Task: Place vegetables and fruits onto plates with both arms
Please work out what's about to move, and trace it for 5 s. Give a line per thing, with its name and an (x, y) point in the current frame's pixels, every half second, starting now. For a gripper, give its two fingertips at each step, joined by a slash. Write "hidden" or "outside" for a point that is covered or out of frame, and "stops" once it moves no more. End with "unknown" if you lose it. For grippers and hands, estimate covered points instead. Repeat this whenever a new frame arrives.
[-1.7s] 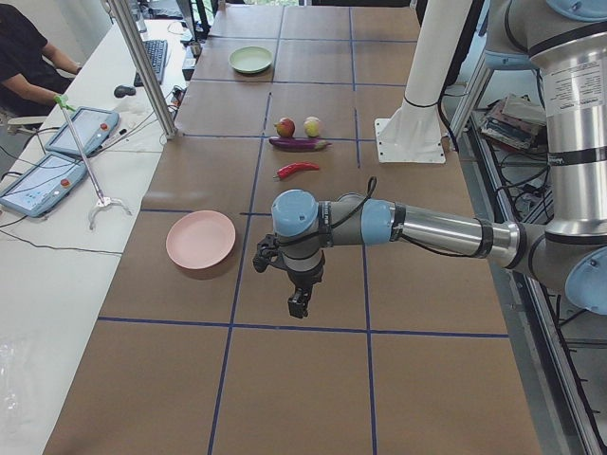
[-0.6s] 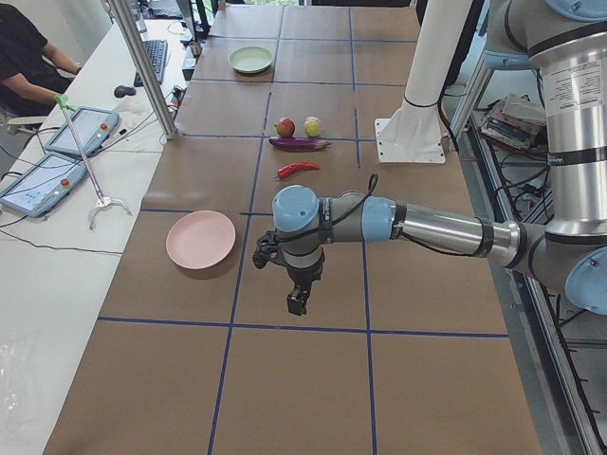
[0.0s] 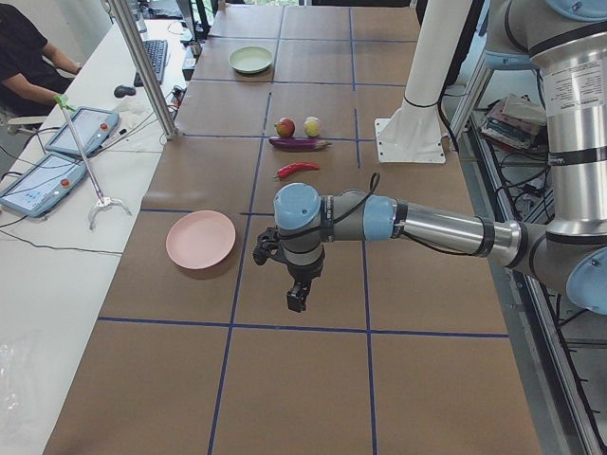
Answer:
yellow-green peach: (312, 126) (312, 126) (312, 126) (312, 126) (312, 126) (312, 126) (312, 126) (312, 126) (307, 115) (302, 103) (296, 91)
robot's left gripper: (302, 308)/(316, 277) (303, 302)/(317, 271) (304, 295)/(319, 265) (316, 287)/(330, 257) (318, 282)/(332, 253) (317, 282)/(332, 253) (317, 282)/(332, 252) (317, 283)/(332, 253) (318, 283)/(332, 253) (310, 267)/(322, 238) (295, 209)/(304, 184)
robot's right gripper: (324, 5)/outside (323, 5)/outside (321, 5)/outside (306, 13)/(308, 7) (292, 46)/(298, 39) (302, 87)/(308, 77) (304, 111)/(307, 100) (303, 126)/(306, 114) (307, 132)/(310, 119) (307, 131)/(310, 119) (290, 94)/(294, 85)

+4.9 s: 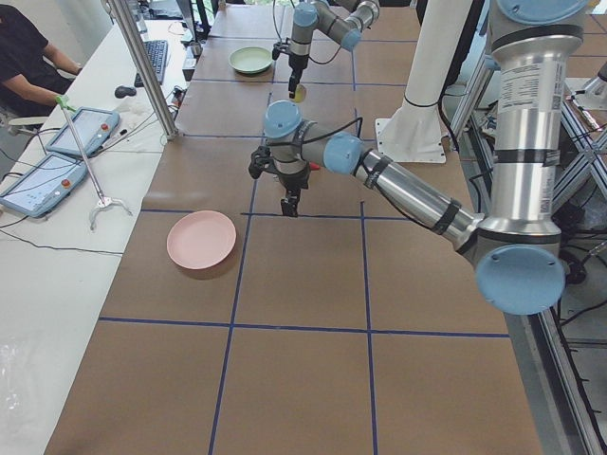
yellow-green peach: (298, 93) (280, 71) (263, 49) (256, 42) (256, 42) (255, 43) (256, 47) (257, 51) stops
purple eggplant: hidden hidden (299, 144) (299, 144) (299, 144) (294, 144) (280, 146) (266, 147) (222, 188) (196, 222) (192, 237)
robot's left gripper: (294, 215)/(304, 189) (298, 166)/(307, 145) (297, 152)/(303, 135) (290, 152)/(294, 135) (291, 152)/(295, 137) (296, 153)/(299, 140) (290, 146)/(291, 140) (258, 156)/(258, 149) (210, 202)/(210, 195) (193, 244)/(193, 236) (189, 247)/(188, 226)
robot's right gripper: (292, 98)/(296, 89) (274, 64)/(276, 54) (259, 49)/(260, 40) (252, 46)/(253, 37) (253, 47)/(254, 38) (254, 48)/(255, 39) (254, 51)/(255, 40) (249, 50)/(250, 41) (260, 71)/(266, 65) (278, 94)/(288, 89) (283, 116)/(294, 109)

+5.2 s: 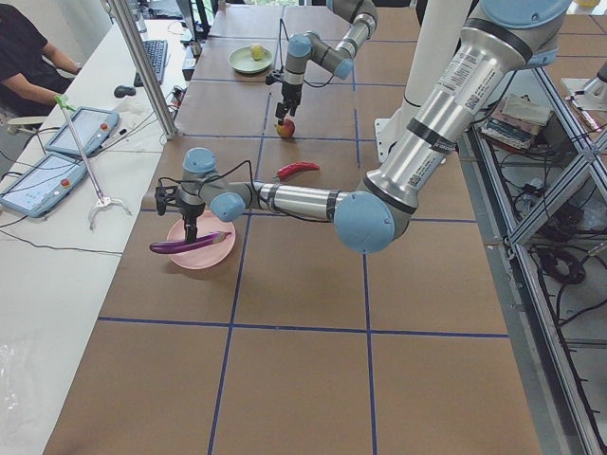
red pomegranate: (285, 128) (285, 127) (284, 126) (275, 110) (262, 86) (250, 62) (249, 56) stops
red chili pepper: (296, 169) (296, 169) (296, 169) (296, 169) (296, 169) (296, 169) (296, 169) (296, 169) (281, 167) (266, 166) (250, 167)
robot's left gripper: (189, 243)/(187, 222) (193, 238)/(191, 216) (204, 225)/(200, 203) (241, 189)/(234, 169) (276, 170)/(266, 152) (296, 168)/(286, 152) (299, 170)/(290, 154) (300, 174)/(291, 160) (296, 174)/(290, 164) (280, 168)/(277, 163) (240, 175)/(237, 170)
robot's right gripper: (281, 125)/(292, 116) (282, 131)/(292, 121) (282, 134)/(290, 124) (268, 121)/(275, 112) (249, 87)/(255, 78) (247, 65)/(251, 57) (247, 59)/(251, 50) (249, 60)/(254, 49) (249, 56)/(253, 45) (252, 54)/(257, 45) (265, 49)/(270, 41)

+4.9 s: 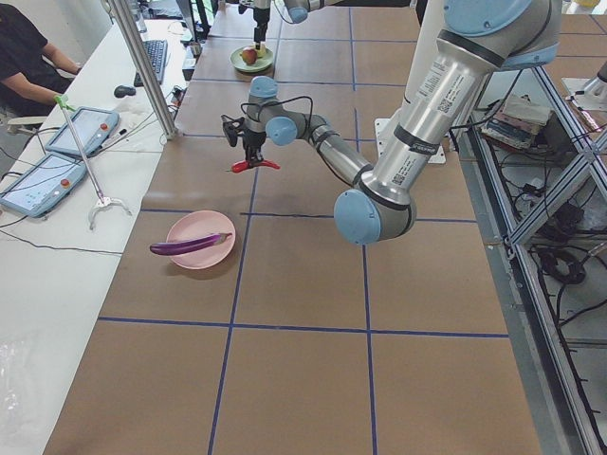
red chili pepper: (252, 165) (226, 184) (197, 214) (197, 218) (197, 221) stops
robot's left gripper: (244, 172)/(242, 167) (205, 206)/(204, 201) (192, 219)/(190, 209) (199, 222)/(197, 200) (242, 209)/(242, 186) (284, 219)/(292, 196) (310, 253)/(321, 224) (310, 299)/(321, 266) (319, 312)/(327, 277) (327, 322)/(331, 286) (327, 320)/(329, 285)
robot's right gripper: (263, 50)/(268, 42) (284, 41)/(288, 35) (289, 38)/(293, 33) (293, 35)/(297, 29) (300, 21)/(302, 14) outside outside outside stops

